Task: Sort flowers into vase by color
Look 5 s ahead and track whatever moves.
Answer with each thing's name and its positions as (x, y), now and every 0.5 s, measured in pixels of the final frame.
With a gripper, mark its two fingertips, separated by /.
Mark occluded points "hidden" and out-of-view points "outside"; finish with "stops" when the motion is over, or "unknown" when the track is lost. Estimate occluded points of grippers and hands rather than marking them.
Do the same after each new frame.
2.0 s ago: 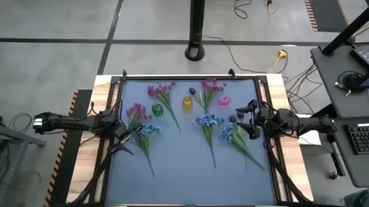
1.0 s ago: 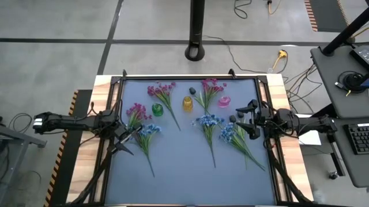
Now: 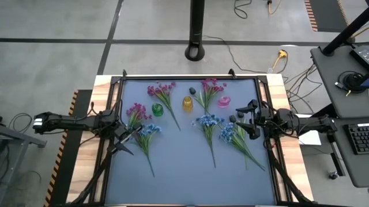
robot's left gripper: (141, 148)/(134, 155) (141, 148)/(134, 155) (122, 137)/(114, 145) (154, 119)/(154, 123) (159, 137)/(160, 139) (158, 159)/(164, 159) (154, 164)/(162, 164) (144, 166)/(153, 167) (142, 160)/(151, 161) (142, 151)/(149, 152) (146, 152)/(148, 152)
robot's right gripper: (234, 124)/(233, 112) (234, 124)/(233, 112) (236, 114)/(236, 106) (233, 109)/(234, 101) (226, 113)/(230, 105) stops

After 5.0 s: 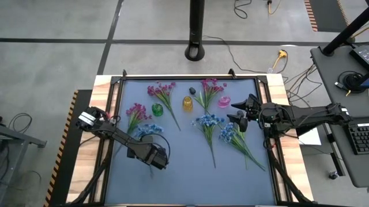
blue flower bunch: (148, 141) (151, 141) (154, 138) (165, 129) (185, 132) (193, 122) (190, 97) (187, 76) (187, 76) (187, 78) (187, 80)
robot's left gripper: (146, 152)/(148, 152) (146, 151)/(146, 151) (142, 151)/(142, 151) (147, 141)/(148, 141) (184, 146)/(184, 146) (185, 108)/(185, 108) (188, 90)/(188, 90) (187, 85)/(187, 85) (187, 85)/(187, 85) (188, 87)/(188, 87) (189, 88)/(189, 88)
robot's right gripper: (227, 115)/(231, 106) (227, 115)/(231, 106) (227, 115)/(231, 106) (227, 115)/(231, 106) (227, 115)/(231, 106) (228, 111)/(233, 102) (231, 102)/(238, 94) stops

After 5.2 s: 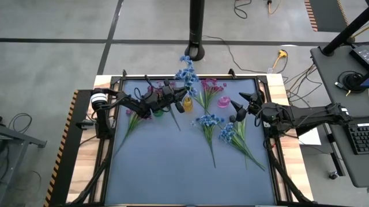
blue flower bunch: (187, 80) (189, 82) (194, 88) stops
robot's left gripper: (189, 88)/(189, 88) (188, 88)/(190, 90) (186, 89)/(190, 95) (178, 93)/(181, 99) (173, 106)/(175, 113) (168, 113)/(171, 121) (169, 114)/(172, 122) (169, 112)/(172, 120) (168, 109)/(172, 117) stops
robot's right gripper: (231, 101)/(238, 94) (231, 101)/(238, 94) (231, 101)/(238, 94) (230, 101)/(238, 94) (228, 107)/(233, 99) (230, 121)/(237, 115) (240, 123)/(250, 119) (241, 121)/(252, 119) (239, 122)/(249, 120) (242, 122)/(247, 120) (243, 120)/(243, 120)

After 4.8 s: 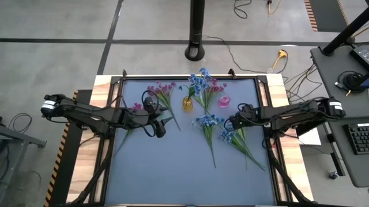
black tulip: (243, 134) (238, 121) (234, 109) (230, 95) (234, 80) (236, 73) (234, 74) (231, 76) (229, 78) (227, 79) (222, 77)
robot's left gripper: (168, 109)/(172, 117) (168, 108)/(172, 116) (168, 109)/(173, 116) (168, 114)/(172, 120) (169, 119)/(173, 126) stops
robot's right gripper: (243, 121)/(245, 121) (239, 117)/(239, 117) (232, 101)/(232, 101) (227, 86)/(227, 86) (235, 71)/(235, 71) (237, 64)/(237, 64) (234, 66)/(234, 66) (231, 68)/(231, 68) (230, 70)/(230, 70) (228, 72)/(228, 72) (227, 74)/(230, 71)

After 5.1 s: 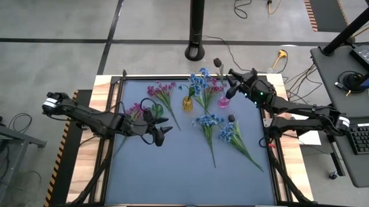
black tulip: (221, 76) (215, 87) stops
purple flower bunch: (133, 122) (133, 122) (133, 122) (133, 122) (133, 122) (133, 122) (133, 122) (133, 122) (133, 122) (132, 121) (140, 116)
robot's left gripper: (168, 120)/(172, 127) (164, 124)/(167, 131) (152, 136)/(157, 142) (131, 136)/(138, 140) (125, 136)/(133, 140) (124, 136)/(131, 139) (124, 137)/(129, 139) (123, 136)/(127, 137) (124, 136)/(127, 137) (126, 137)/(126, 137) (135, 132)/(135, 132)
robot's right gripper: (226, 75)/(230, 72) (226, 77)/(232, 73) (225, 86)/(229, 81) (224, 90)/(228, 84) (225, 90)/(229, 85) (226, 92)/(229, 86) (227, 91)/(231, 85) (229, 92)/(233, 86) stops

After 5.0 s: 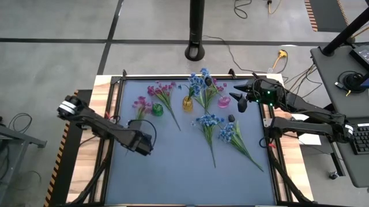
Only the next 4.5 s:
purple flower bunch: (140, 116) (145, 102) (141, 83) (141, 83) (142, 83) (142, 83) (144, 83) (145, 83) (146, 83) (149, 82)
robot's left gripper: (135, 132)/(135, 132) (141, 120)/(141, 120) (142, 103)/(142, 103) (156, 106)/(156, 106) (157, 97)/(157, 97) (151, 95)/(151, 96) (152, 96)/(152, 96) stops

